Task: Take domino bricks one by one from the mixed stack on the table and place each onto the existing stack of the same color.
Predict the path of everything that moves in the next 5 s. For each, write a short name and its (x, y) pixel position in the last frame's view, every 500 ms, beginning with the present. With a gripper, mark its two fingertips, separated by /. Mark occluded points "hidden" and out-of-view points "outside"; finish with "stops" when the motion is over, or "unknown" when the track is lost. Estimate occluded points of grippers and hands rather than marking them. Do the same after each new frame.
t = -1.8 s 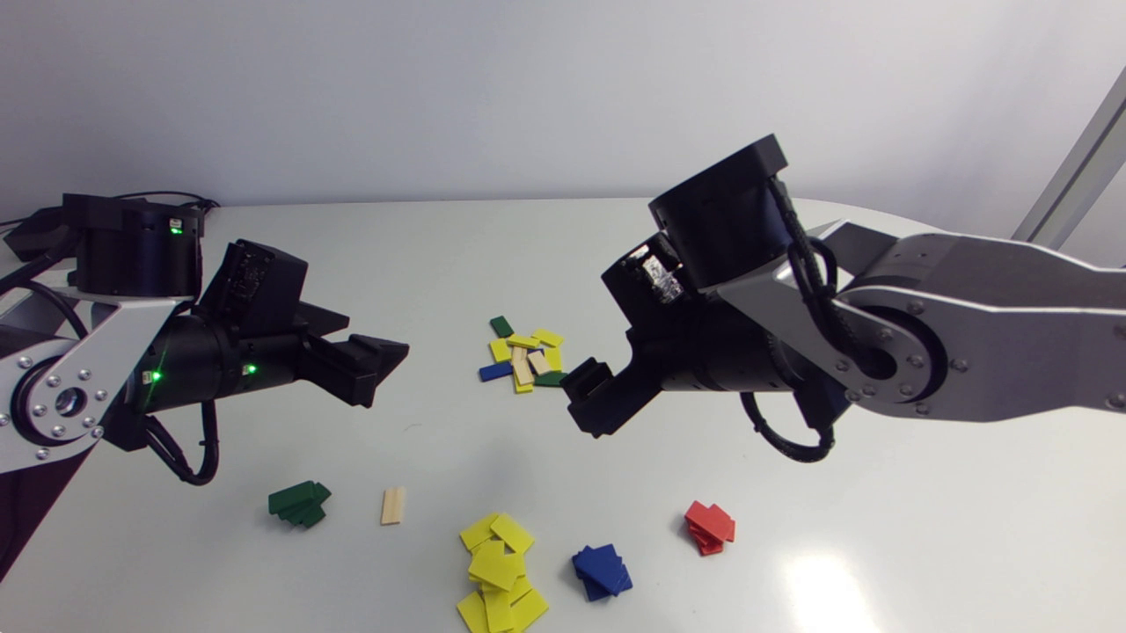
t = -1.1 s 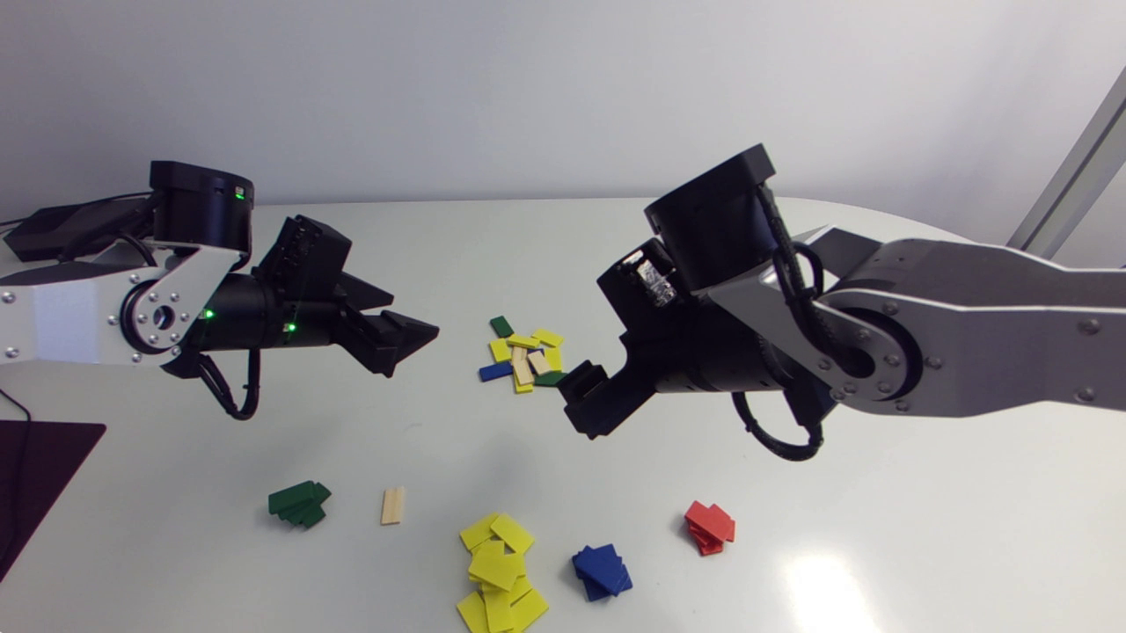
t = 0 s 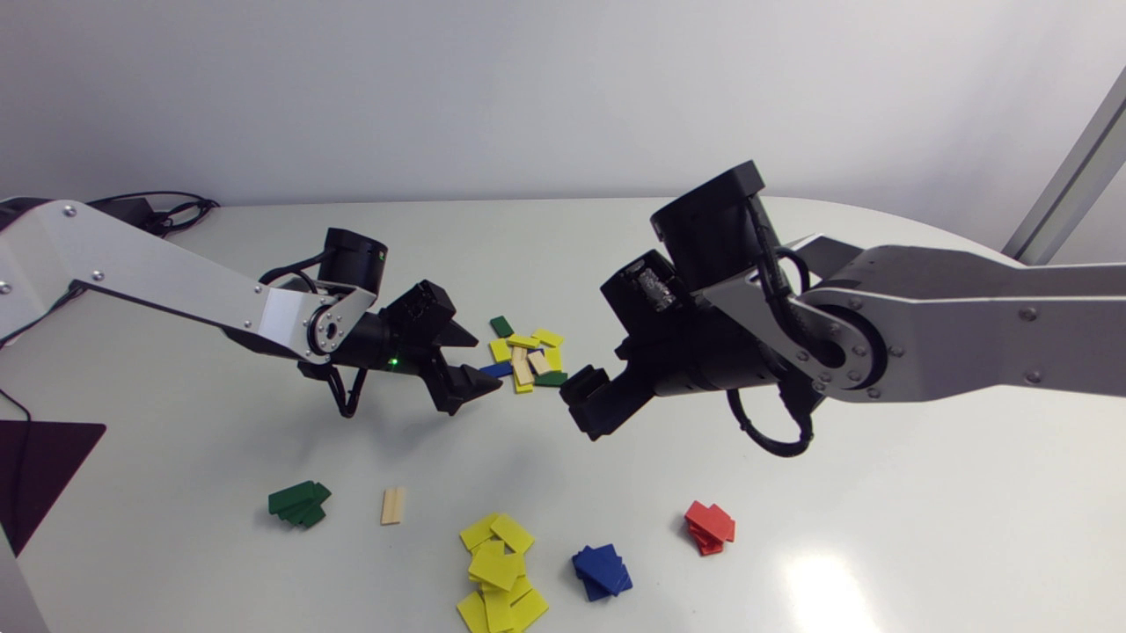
left gripper: (479, 341)/(503, 382) (493, 344)/(515, 385) (507, 346)/(527, 388) (518, 353)/(533, 383) (528, 360)/(537, 378) (528, 362)/(535, 376) (530, 348)/(535, 364) (517, 359)/(529, 402) stops

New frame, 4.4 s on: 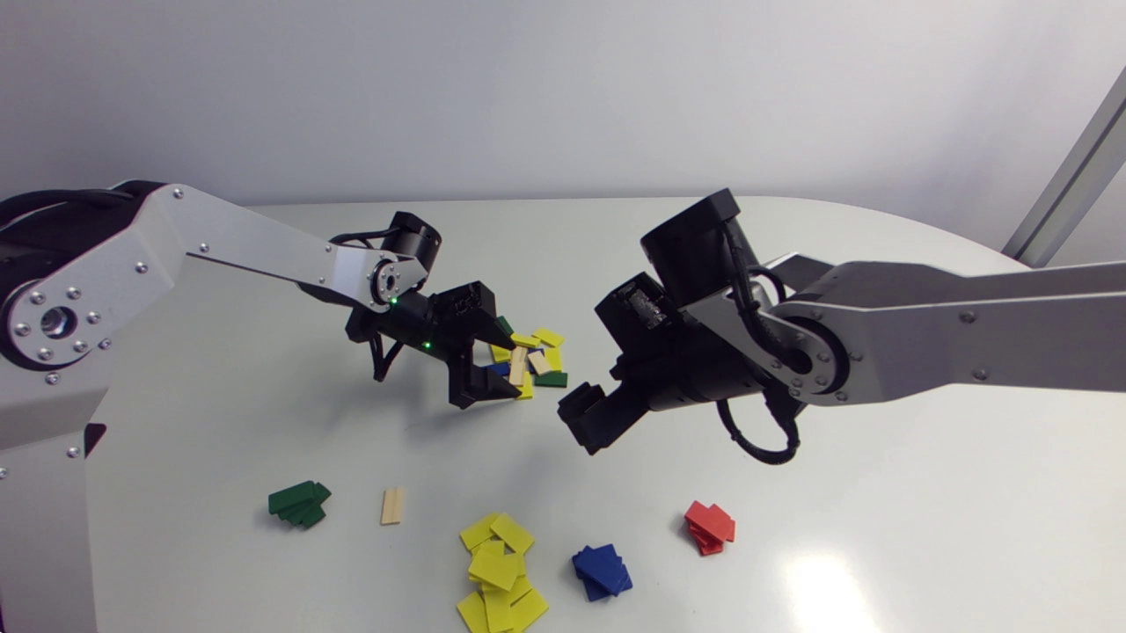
natural wood domino: (515, 373) (515, 373) (517, 377) (517, 383) (516, 386) (514, 387) (516, 398) (517, 406) stops
yellow domino: (523, 385) (523, 385) (523, 385) (524, 386) (524, 388) (523, 389) (524, 401) (524, 410) stops
left gripper: (515, 346)/(523, 392) (517, 354)/(523, 400) (519, 362)/(523, 401) (521, 369)/(524, 399) (520, 372)/(522, 400) (518, 372)/(520, 401) (520, 384)/(521, 414) (523, 392)/(523, 422) stops

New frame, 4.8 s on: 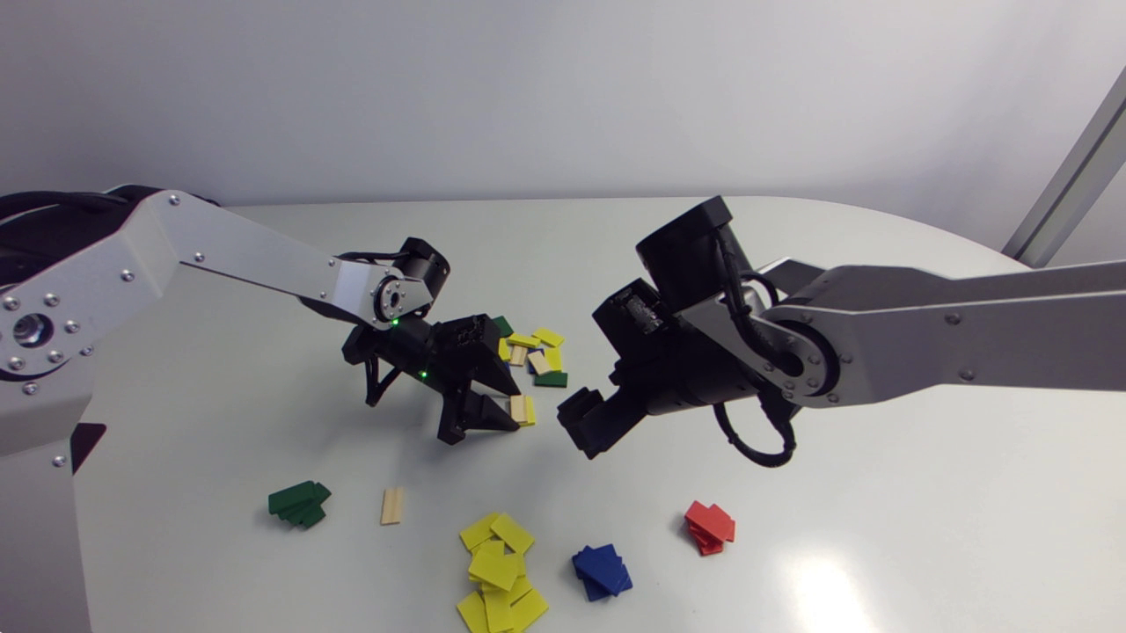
natural wood domino: (517, 408) (517, 409) (517, 409) (518, 410) (519, 411) (520, 413) (521, 407) (490, 408) (441, 426) (407, 462) (392, 487)
left gripper: (521, 394)/(521, 426) (519, 394)/(519, 426) (517, 395)/(517, 426) (516, 396)/(516, 426) (519, 397)/(519, 427) (522, 397)/(522, 429) (523, 393)/(523, 423) (491, 393)/(492, 424) (440, 410)/(443, 442) (406, 445)/(409, 481) (392, 467)/(394, 506)

